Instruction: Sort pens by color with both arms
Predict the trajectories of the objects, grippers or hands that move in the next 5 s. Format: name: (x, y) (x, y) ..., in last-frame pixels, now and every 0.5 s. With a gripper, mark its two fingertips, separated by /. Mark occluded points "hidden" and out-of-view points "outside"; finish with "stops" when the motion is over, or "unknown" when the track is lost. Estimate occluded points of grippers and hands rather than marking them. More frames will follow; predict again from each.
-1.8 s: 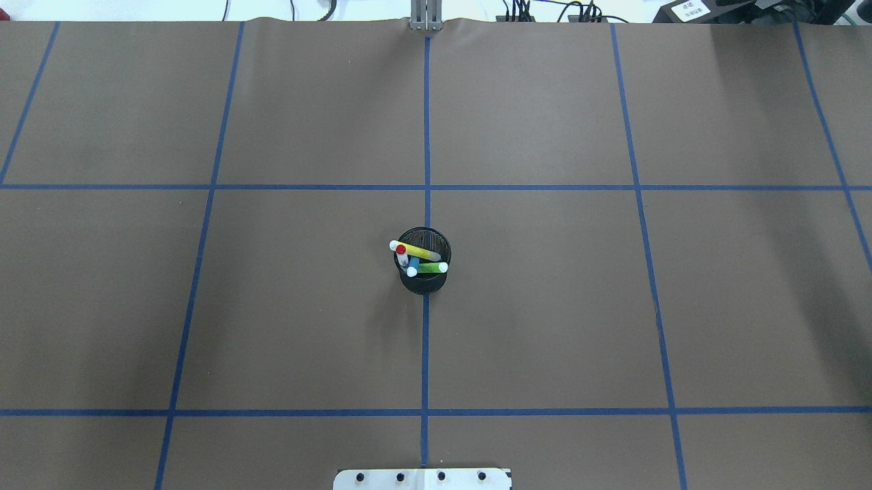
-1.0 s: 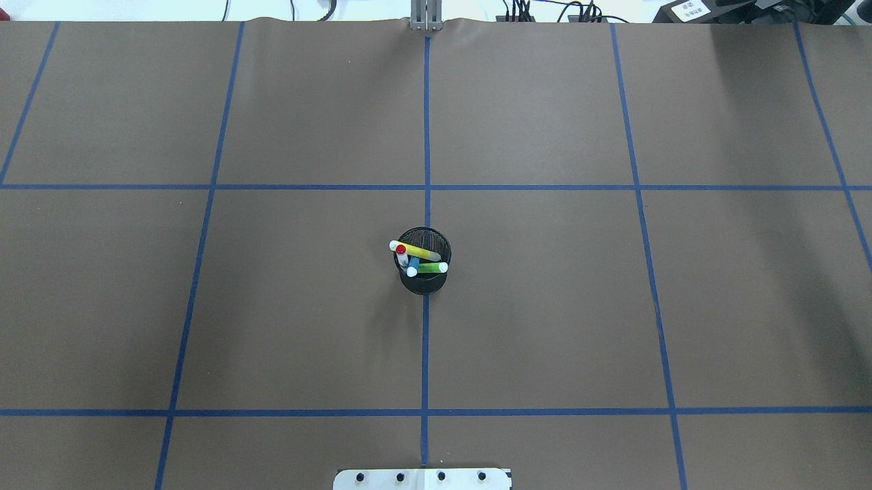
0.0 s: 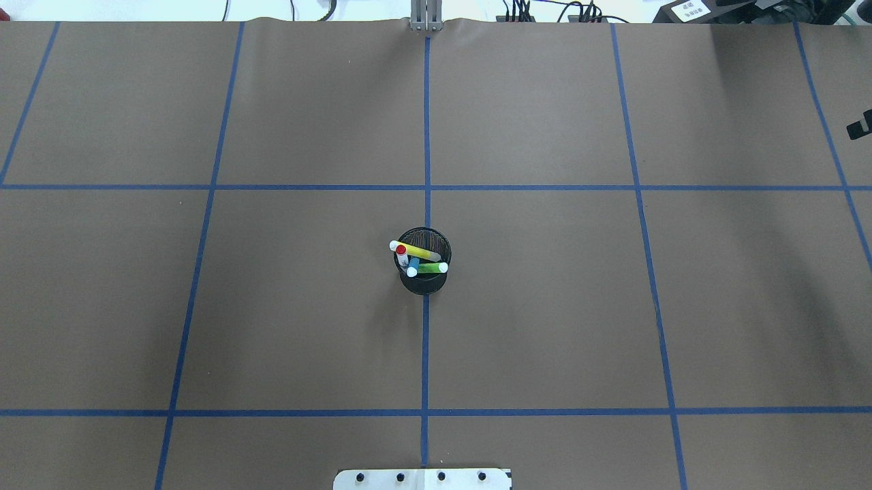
robot's left gripper: outside outside (58, 130)/(113, 129) (175, 163)/(236, 164) (282, 196)/(345, 196) (346, 230)/(406, 231) (372, 274)/(423, 276) (389, 279)/(425, 280) (406, 268)/(443, 269) (408, 260)/(443, 262) (405, 261)/(438, 264)
robot's right gripper: (852, 134)/outside (818, 122)/(869, 115) (799, 124)/(849, 117) (797, 124)/(847, 116) (797, 124)/(848, 116) (794, 127)/(845, 119) (790, 130)/(841, 122) (789, 131)/(840, 123) (785, 135)/(835, 126) (782, 138)/(832, 129) (780, 141)/(829, 132)

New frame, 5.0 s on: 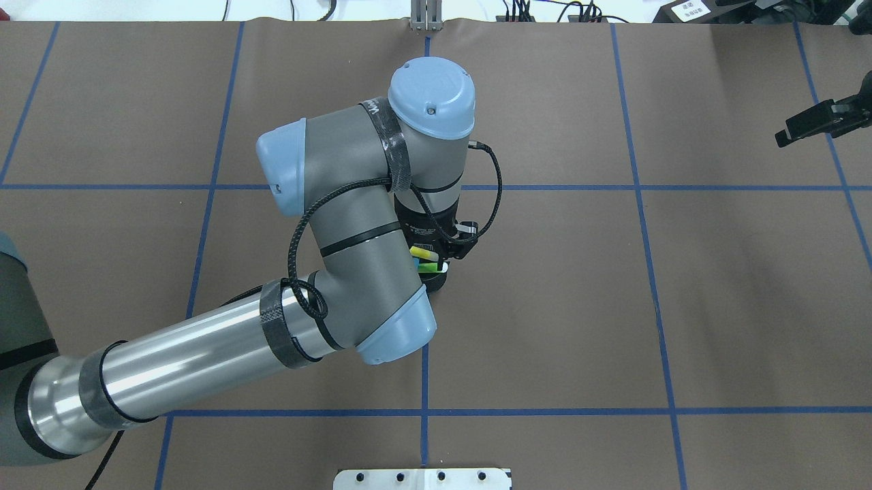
robot's left gripper: (405, 261)/(438, 264) (405, 270)/(437, 273) (403, 273)/(435, 276) (399, 275)/(428, 278) (400, 275)/(422, 277) (398, 269)/(421, 270) stops

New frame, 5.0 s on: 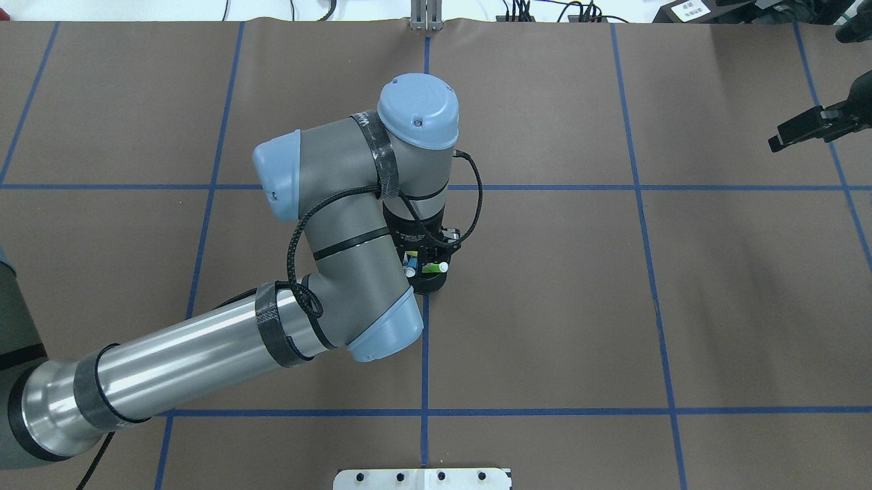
blue marker: (414, 265) (416, 264) (418, 263) (420, 261) (417, 258) (404, 231) (428, 171) hidden hidden hidden hidden
yellow marker: (416, 250) hidden hidden hidden hidden (429, 263) (429, 263) hidden hidden hidden hidden
robot's left gripper: (400, 270)/(418, 271) (402, 274)/(418, 274) (406, 275)/(417, 275) (413, 272)/(424, 273) (411, 271)/(423, 271) (400, 235)/(413, 235) (431, 170)/(443, 168) (470, 112)/(481, 109) (472, 102)/(481, 100) (466, 125)/(475, 124) (465, 130)/(492, 129)

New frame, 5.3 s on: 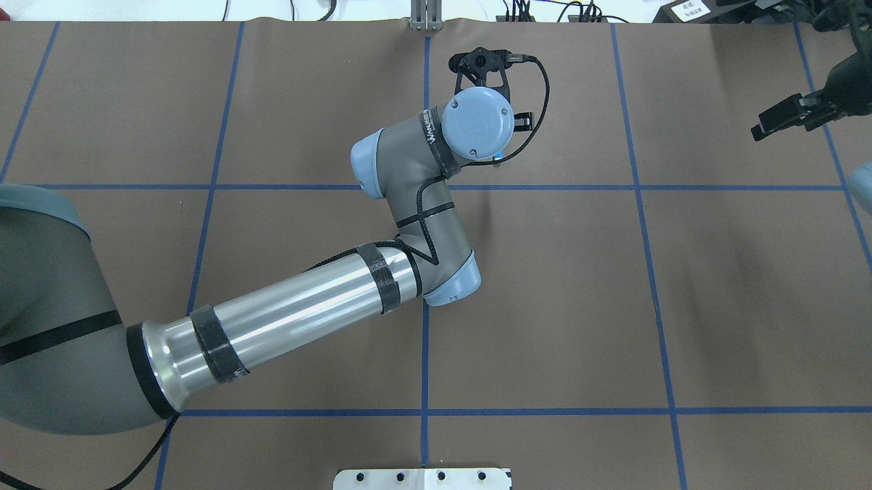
robot's left gripper: (463, 127)/(511, 124) (455, 121)/(507, 117) (374, 131)/(430, 135) (247, 124)/(305, 138) (158, 103)/(213, 127) (75, 96)/(126, 121) (31, 105)/(79, 132) stops
robot's right gripper: (755, 134)/(804, 125) (746, 124)/(794, 114) (729, 114)/(779, 107) (670, 99)/(725, 100) (577, 110)/(635, 115) (465, 129)/(527, 132) (394, 174)/(456, 175) (372, 213)/(428, 209) (384, 233)/(418, 230) (389, 250)/(413, 248) (390, 260)/(410, 258)

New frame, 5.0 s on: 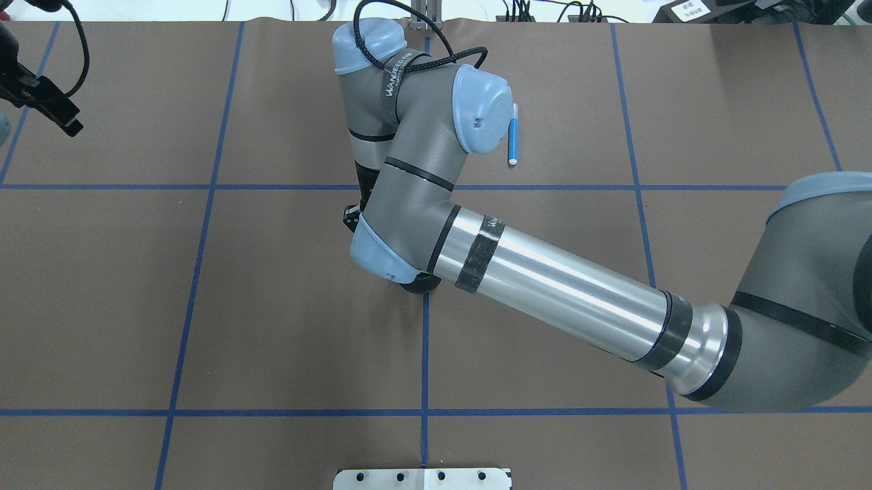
red-capped white marker: hidden hidden hidden hidden hidden (462, 109) hidden hidden (484, 131) stops
robot's left gripper: (25, 103)/(74, 130) (25, 104)/(74, 131) (28, 108)/(76, 134) (34, 111)/(81, 136) (37, 112)/(84, 136) (43, 110)/(90, 133) (46, 110)/(94, 133) stops
robot's right gripper: (390, 260)/(410, 258) (392, 255)/(403, 255) (390, 237)/(402, 236) (402, 200)/(414, 199) (432, 144)/(444, 143) (464, 106)/(475, 105) (465, 100)/(475, 100) (472, 104)/(481, 104) (477, 124)/(486, 124) (483, 131)/(491, 131) (478, 135)/(489, 134)

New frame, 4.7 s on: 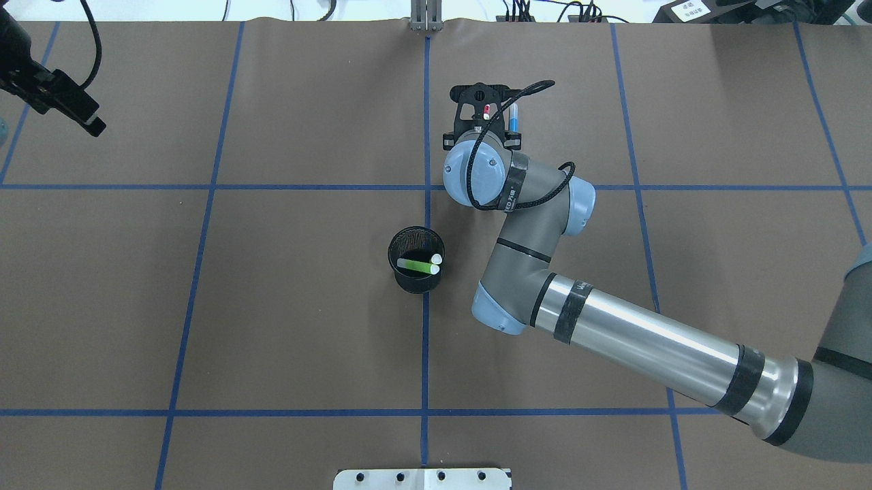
robot's left gripper: (49, 109)/(98, 131) (49, 109)/(99, 131) (53, 106)/(105, 124) (103, 117)/(165, 119) (187, 157)/(252, 143) (265, 196)/(324, 167) (311, 220)/(364, 189) (337, 253)/(388, 224) (362, 261)/(406, 231) (376, 274)/(418, 243) (386, 286)/(424, 257)
robot's right gripper: (481, 132)/(489, 132) (471, 135)/(493, 134) (462, 115)/(509, 115) (482, 89)/(531, 92) (525, 64)/(577, 66) (582, 40)/(636, 40) (610, 32)/(665, 31) stops

